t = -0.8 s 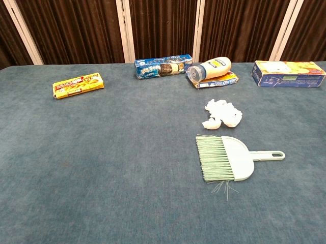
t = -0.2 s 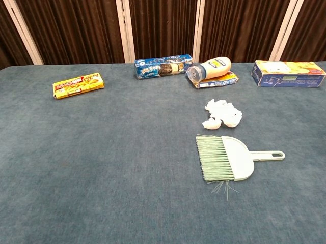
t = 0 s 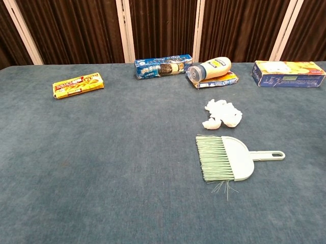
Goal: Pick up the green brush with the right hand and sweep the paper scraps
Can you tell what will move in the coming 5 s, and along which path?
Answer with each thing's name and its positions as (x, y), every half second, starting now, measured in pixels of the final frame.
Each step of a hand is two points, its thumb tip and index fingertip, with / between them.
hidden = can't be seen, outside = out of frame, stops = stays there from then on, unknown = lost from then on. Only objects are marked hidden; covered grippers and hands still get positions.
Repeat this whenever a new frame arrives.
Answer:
green hand brush: (231, 158) (231, 158) (231, 158) (231, 158) (231, 158) (232, 158) (232, 157) (232, 147) (224, 118) (209, 109) (232, 99)
small white paper ball: (212, 124) (212, 124) (212, 124) (212, 124) (212, 124) (212, 124) (212, 124) (212, 124) hidden hidden (221, 120)
large crumpled white tissue: (228, 115) (228, 115) (228, 115) (228, 115) (228, 115) (228, 115) (228, 115) (228, 115) hidden (228, 115) (235, 118)
five-fingered robot hand: outside (325, 144)/(307, 113) (294, 168)/(281, 144) (280, 159)/(274, 144) (273, 160)/(268, 148) (269, 161)/(265, 150) (267, 159)/(263, 149) (270, 140)/(265, 131) (262, 110)/(257, 100) (243, 100)/(239, 91) (266, 89)/(262, 80)

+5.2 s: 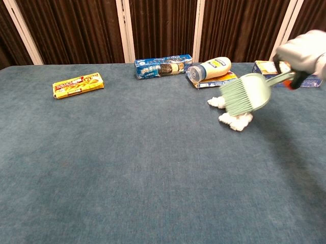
green hand brush: (250, 93) (271, 66) (221, 91) (220, 105) (260, 79) (247, 73) (223, 100) (256, 99) (288, 78) (274, 106) (254, 152)
small white paper ball: (227, 118) (199, 119) (199, 119) hidden (237, 91) stops
large crumpled white tissue: (240, 119) (223, 116) (223, 116) (224, 116) (227, 117) (228, 117) (228, 117) (247, 115) (275, 118) (285, 120) (285, 120)
small white paper scrap: hidden (233, 110) (233, 110) (234, 110) (234, 110) (235, 110) hidden (240, 109) stops
five-fingered robot hand: (284, 82)/(280, 73) (308, 48)/(303, 40) (254, 72)/(248, 64) (251, 86)/(245, 77) (294, 58)/(288, 49) (282, 52)/(275, 43) (256, 80)/(249, 71) (289, 78)/(282, 69) outside (303, 112)/(294, 101) (301, 132)/(276, 105)

